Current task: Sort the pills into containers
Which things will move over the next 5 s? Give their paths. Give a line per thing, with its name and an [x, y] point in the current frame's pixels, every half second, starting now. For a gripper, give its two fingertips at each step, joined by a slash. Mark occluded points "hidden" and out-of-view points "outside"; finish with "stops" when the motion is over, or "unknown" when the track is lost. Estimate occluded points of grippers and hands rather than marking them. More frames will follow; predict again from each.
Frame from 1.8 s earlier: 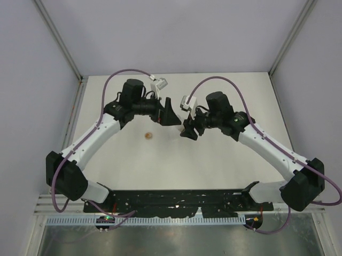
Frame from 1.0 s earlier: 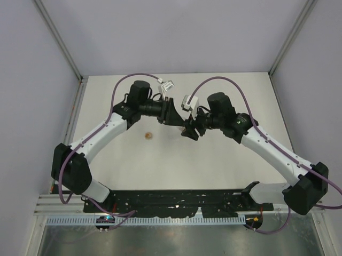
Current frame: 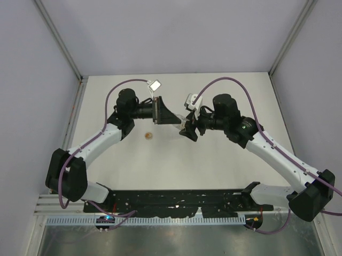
clear pill bottle: [182, 123] [181, 123] [181, 123] [182, 123] [185, 127] [186, 129] [188, 130] [189, 131] stops
robot's left gripper: [180, 121]/[181, 121] [180, 121]/[181, 121] [179, 120]/[180, 120] [178, 121]/[180, 121] [165, 112]/[171, 114] [159, 114]/[168, 116] [165, 123]/[172, 126] [166, 125]/[172, 127] [166, 121]/[173, 124] [169, 122]/[175, 125] [168, 126]/[174, 129]
robot's right gripper: [180, 132]/[186, 118] [180, 133]/[187, 118] [181, 131]/[186, 120] [181, 132]/[186, 122] [188, 137]/[193, 127] [192, 138]/[197, 128] [192, 140]/[197, 130] stops

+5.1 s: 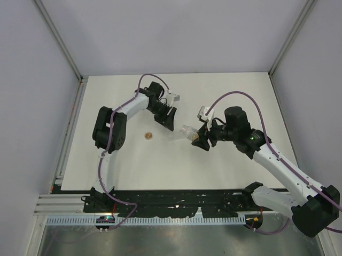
clear pill bottle: [190, 133] [189, 133] [188, 135] [186, 139] [183, 140] stops
robot's left gripper: [168, 127]/[173, 130] [168, 131]/[172, 132] [166, 134]/[169, 136] [165, 134]/[170, 136] [162, 130]/[168, 133] [158, 130]/[164, 134] [158, 132]/[164, 135] stops
robot's right gripper: [193, 142]/[197, 133] [193, 143]/[197, 133] [192, 145]/[196, 135] [191, 148]/[195, 140] [187, 147]/[191, 138] stops

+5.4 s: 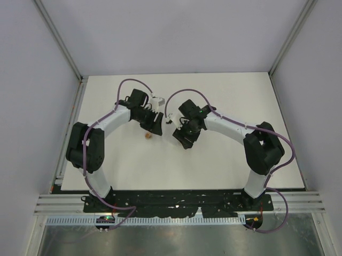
clear pill bottle: [181, 139] [181, 139] [181, 139] [181, 139] [181, 139] [181, 139] [181, 139] [182, 139] [186, 137] [181, 124] [180, 123]
robot's left gripper: [155, 130]/[162, 134] [154, 130]/[161, 133] [153, 130]/[160, 133] [152, 130]/[159, 133] [152, 130]/[159, 133] [152, 130]/[159, 133] [152, 130]/[159, 133] [152, 130]/[159, 133] [155, 129]/[161, 132] [162, 111]/[169, 112] [173, 114]/[179, 115]
robot's right gripper: [185, 148]/[190, 140] [185, 148]/[190, 139] [185, 148]/[189, 139] [186, 148]/[190, 139] [186, 147]/[190, 139] [186, 147]/[190, 139] [186, 148]/[190, 139] [187, 148]/[191, 139] [190, 146]/[195, 138] [184, 133]/[189, 124] [182, 133]/[187, 124]

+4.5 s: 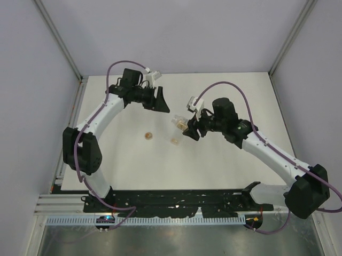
clear pill bottle: [180, 123] [180, 123] [180, 121] [181, 121] [181, 121] [183, 127] [183, 131] stops
robot's left gripper: [164, 109]/[170, 111] [172, 115]/[179, 115] [170, 120]/[177, 121] [168, 116]/[175, 118] [167, 117]/[175, 120] [148, 126]/[159, 130] [142, 129]/[155, 135] [144, 131]/[155, 136] [145, 133]/[155, 137] [147, 135]/[153, 138] [151, 123]/[157, 126]
robot's right gripper: [183, 133]/[188, 123] [182, 133]/[187, 124] [183, 131]/[187, 121] [181, 131]/[186, 122] [182, 132]/[187, 123] [185, 140]/[190, 130] [186, 142]/[190, 133] stops

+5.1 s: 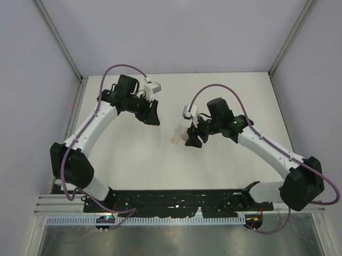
clear pill bottle: [182, 133] [176, 136] [174, 138] [174, 138] [174, 139] [174, 144] [173, 148] [170, 148] [172, 143] [169, 132] [171, 128]
small orange bottle cap: hidden hidden hidden hidden hidden hidden [165, 145] [162, 143] [164, 138] [162, 127] hidden
robot's left gripper: [155, 120]/[160, 124] [165, 128]/[166, 131] [166, 129]/[167, 132] [167, 131]/[168, 134] [167, 132]/[169, 135] [168, 137]/[169, 142] [167, 143]/[167, 150] [167, 140]/[167, 154] [163, 132]/[166, 147] [156, 121]/[164, 126] [159, 123]/[166, 124]
robot's right gripper: [185, 144]/[188, 135] [181, 148]/[181, 137] [179, 150]/[180, 140] [179, 150]/[180, 139] [178, 149]/[179, 139] [179, 154]/[180, 145] [180, 160]/[179, 151] [178, 160]/[176, 152] [178, 156]/[177, 147] [175, 143]/[177, 132] [176, 137]/[180, 126]

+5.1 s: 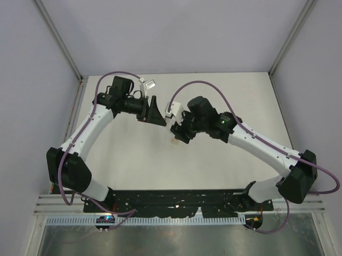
clear pill bottle: [172, 127] [172, 127] [172, 130] [173, 140] [172, 143] [171, 133] [171, 126] [171, 125] [170, 138] [171, 136] [172, 132]
robot's left gripper: [160, 123]/[166, 124] [163, 124]/[168, 124] [165, 124]/[168, 125] [166, 137]/[168, 141] [165, 135]/[168, 150] [158, 118]/[167, 125] [160, 120]/[167, 121] [163, 122]/[167, 122] [165, 133]/[166, 138] [167, 135]/[168, 153] [158, 119]/[168, 127]
robot's right gripper: [176, 137]/[180, 126] [175, 138]/[180, 127] [175, 139]/[179, 128] [178, 152]/[179, 142] [177, 155]/[176, 147] [175, 145]/[177, 133] [174, 134]/[179, 123] [174, 135]/[178, 124] [175, 147]/[177, 137] [174, 153]/[173, 144] [172, 140]/[175, 129]

